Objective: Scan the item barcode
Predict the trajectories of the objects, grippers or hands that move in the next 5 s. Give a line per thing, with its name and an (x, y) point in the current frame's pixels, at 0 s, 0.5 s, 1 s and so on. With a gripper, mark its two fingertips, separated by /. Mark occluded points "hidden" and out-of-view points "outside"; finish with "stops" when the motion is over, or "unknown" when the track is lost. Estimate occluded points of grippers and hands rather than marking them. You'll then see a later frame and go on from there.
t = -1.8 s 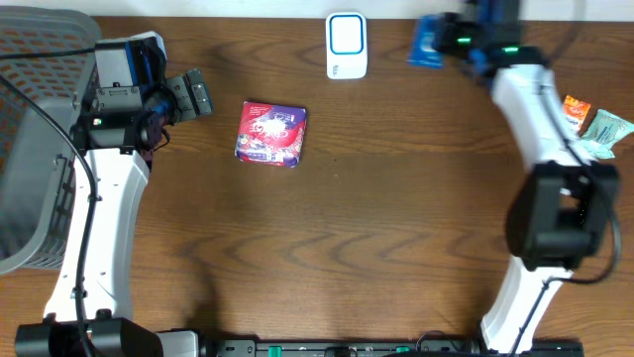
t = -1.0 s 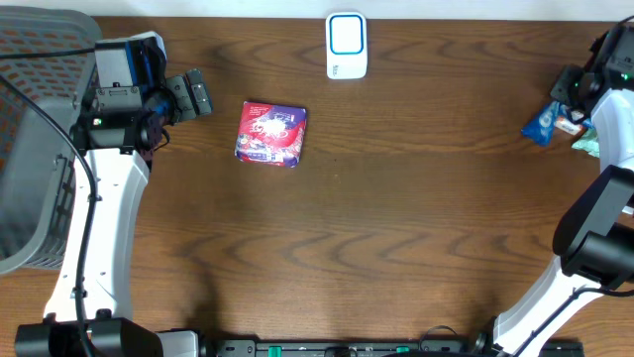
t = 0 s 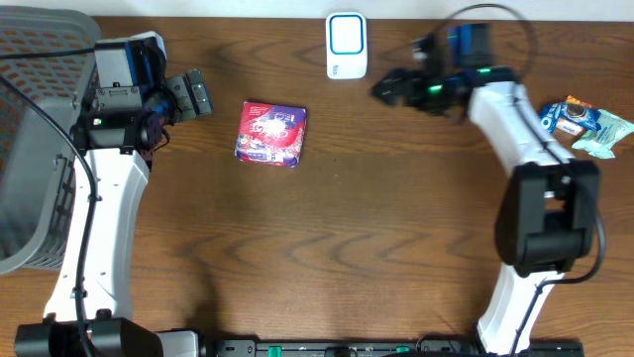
red and purple pack: (270, 134) (270, 134) (270, 134) (270, 134) (273, 137) (307, 127) (383, 110) (432, 121) (427, 132) (401, 141) (391, 145)
right gripper: (372, 95)/(380, 81) (311, 118)/(319, 103) (286, 138)/(296, 116) (280, 139)/(289, 120) (285, 142)/(293, 126) (312, 137)/(318, 121) (370, 120)/(375, 106) (409, 127)/(421, 112) (395, 138)/(414, 117) (346, 144)/(384, 110) (344, 130)/(390, 109)

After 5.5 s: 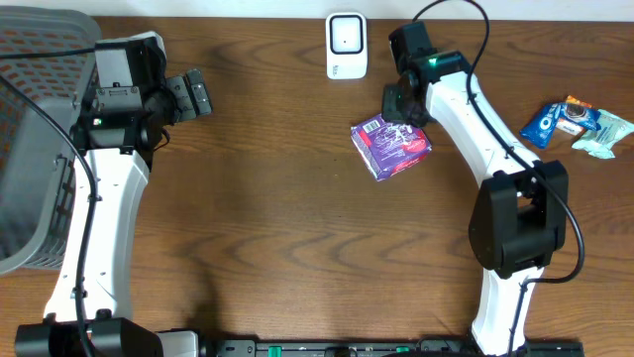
red and purple pack: (391, 145) (392, 146) (392, 147) (392, 148) (392, 148) (393, 148) (437, 133) (436, 131) (383, 141) stops
right gripper: (389, 120)/(422, 121) (388, 135)/(428, 134) (395, 113)/(450, 114) (425, 99)/(451, 76) (406, 132)/(418, 118) (406, 137)/(413, 128) (430, 128)/(438, 118) (415, 136)/(426, 121) (356, 157)/(389, 121) (393, 101)/(446, 102) (402, 125)/(419, 106)

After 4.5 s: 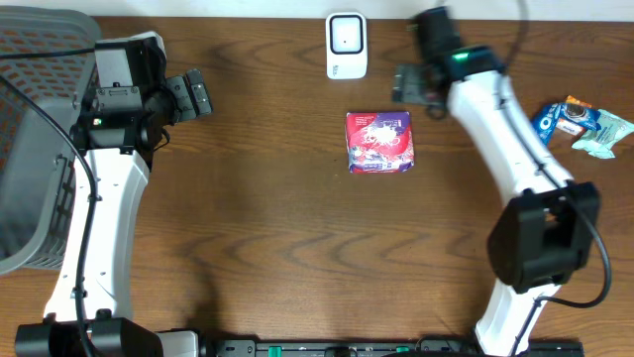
red and purple pack: (379, 142) (379, 142) (379, 142) (377, 117) (371, 43) (335, 26) (375, 29) (449, 59) (533, 103) stops
right gripper: (396, 97)/(451, 101) (401, 126)/(418, 108) (391, 149)/(400, 141) (390, 128)/(398, 121) (379, 62)/(387, 58) (345, 42)/(353, 36) (386, 44)/(393, 36) (462, 65)/(469, 57) (548, 96)/(557, 87) (532, 114)/(550, 95) (515, 132)/(544, 102)

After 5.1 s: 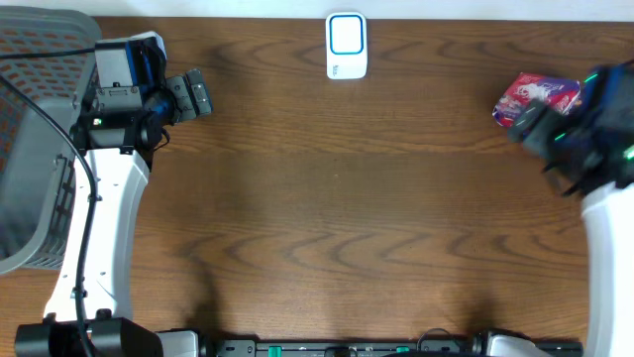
right gripper: (513, 135)/(543, 103) (468, 180)/(493, 149) (453, 183)/(476, 152) (438, 185)/(459, 155) (435, 191)/(481, 186) (435, 203)/(486, 204) (436, 208)/(489, 209) (444, 206)/(500, 205) (454, 204)/(512, 201) (455, 203)/(515, 199) (457, 202)/(517, 198)

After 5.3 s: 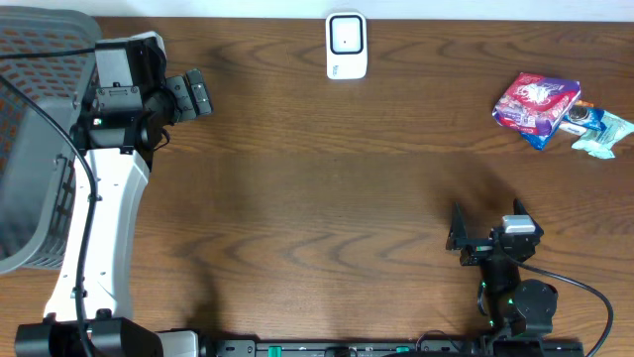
left gripper: (198, 71)/(209, 111) (198, 71)/(209, 111) (198, 71)/(209, 111) (198, 72)/(209, 111) (193, 85)/(209, 119) (165, 145)/(212, 156) (150, 190)/(213, 188) (155, 199)/(214, 198) (154, 201)/(212, 199) (153, 201)/(212, 200) (158, 200)/(217, 201)

